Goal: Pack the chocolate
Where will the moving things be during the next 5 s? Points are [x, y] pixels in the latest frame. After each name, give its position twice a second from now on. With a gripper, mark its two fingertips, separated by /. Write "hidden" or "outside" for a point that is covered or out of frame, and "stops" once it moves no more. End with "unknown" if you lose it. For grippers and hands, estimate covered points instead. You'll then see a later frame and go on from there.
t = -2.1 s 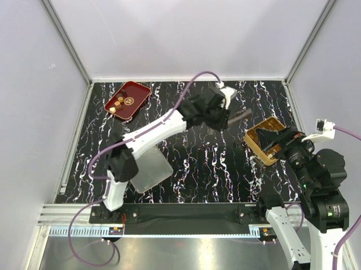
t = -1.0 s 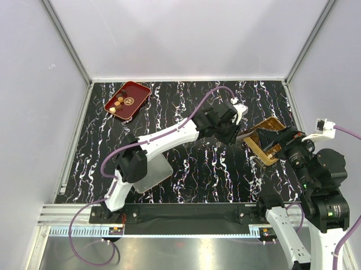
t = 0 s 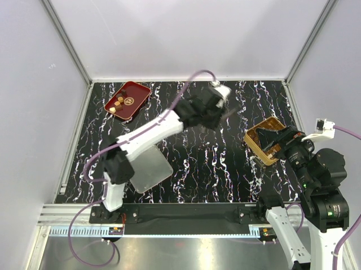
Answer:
metal tongs: [221, 119] [133, 101] [118, 108] [120, 112] [120, 113] [120, 113] [120, 112] [119, 109] [141, 102] [210, 112] [240, 124]
brown chocolate piece: [118, 107] hidden hidden hidden hidden hidden hidden hidden hidden [231, 106] [259, 118]
robot's left gripper: [210, 121]/[217, 124] [129, 107]/[137, 106] [115, 115]/[122, 113] [117, 119]/[124, 117] [117, 119]/[125, 117] [117, 118]/[124, 117] [118, 119]/[124, 117] [116, 117]/[122, 116] [134, 107]/[140, 106] [202, 117]/[207, 118] [231, 129]/[236, 131]

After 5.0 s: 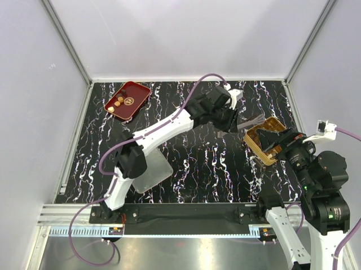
metal tongs: [243, 125] [244, 127] [245, 129] [238, 123] [187, 103] [118, 107] [112, 110] [113, 111] stops
robot's left gripper: [232, 129]/[236, 131] [234, 132]/[239, 134] [234, 133]/[240, 135] [233, 132]/[239, 135] [178, 96]/[185, 96] [111, 114]/[118, 111] [108, 118]/[115, 116] [110, 118]/[116, 117] [111, 115]/[117, 114] stops

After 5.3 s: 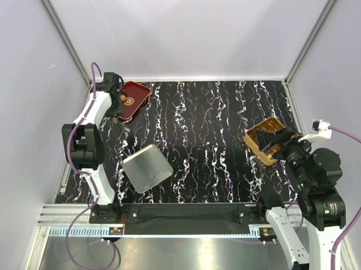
metal tongs: [116, 110] [125, 106] [134, 102] [182, 113] [231, 124] [252, 131] [250, 135] [249, 137] [221, 112] [176, 109] [131, 106]
robot's left gripper: [112, 116]/[118, 115] [112, 116]/[117, 115] [128, 109]/[133, 108] [217, 121]/[222, 123] [239, 136]/[243, 138] [240, 136]/[244, 138] [239, 138]/[244, 141] [236, 139]/[242, 142] [217, 119]/[223, 121] [120, 102]/[127, 100] [118, 111]/[125, 109]

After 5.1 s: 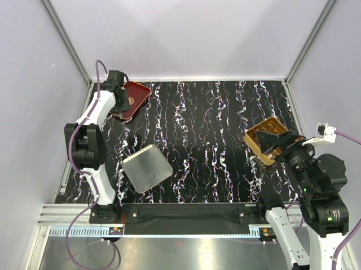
metal tongs: [121, 106] [122, 103] [123, 103] [124, 103] [124, 103] [124, 102] [143, 101] [182, 114] [224, 134] [251, 146] [253, 148]
robot's left gripper: [119, 113]/[125, 111] [120, 109]/[126, 108] [120, 108]/[127, 106] [121, 108]/[127, 107] [121, 108]/[127, 107] [121, 109]/[126, 108] [135, 108]/[140, 108] [192, 111]/[197, 112] [241, 146]/[245, 149] [244, 148]/[248, 151] [244, 150]/[248, 153]

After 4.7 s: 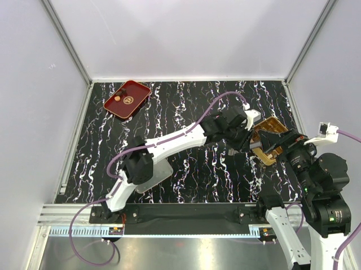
metal tongs: [252, 146] [253, 148] [255, 145] [245, 131] [160, 108] [120, 100] [120, 105] stops
robot's left gripper: [245, 148]/[248, 151] [243, 149]/[248, 153] [246, 146]/[251, 150] [233, 132]/[240, 136] [130, 101]/[138, 100] [115, 108]/[123, 106] [116, 111]/[124, 109] [117, 110]/[124, 109] [118, 110]/[124, 109] stops

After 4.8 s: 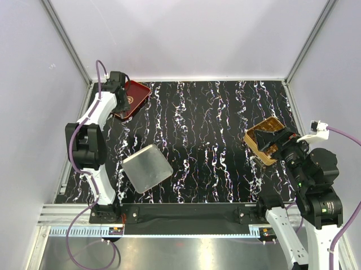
metal tongs: [120, 105] [125, 101] [167, 98] [251, 137] [257, 149] [259, 153] [259, 154] [258, 153] [217, 108] [131, 93] [127, 97]
robot's left gripper: [119, 112]/[124, 111] [125, 109]/[130, 108] [164, 104]/[170, 104] [241, 138]/[245, 141] [248, 151]/[252, 154] [251, 155]/[255, 158] [251, 154]/[256, 158] [250, 153]/[255, 157] [207, 103]/[213, 105] [129, 99]/[135, 97] [125, 103]/[130, 102]

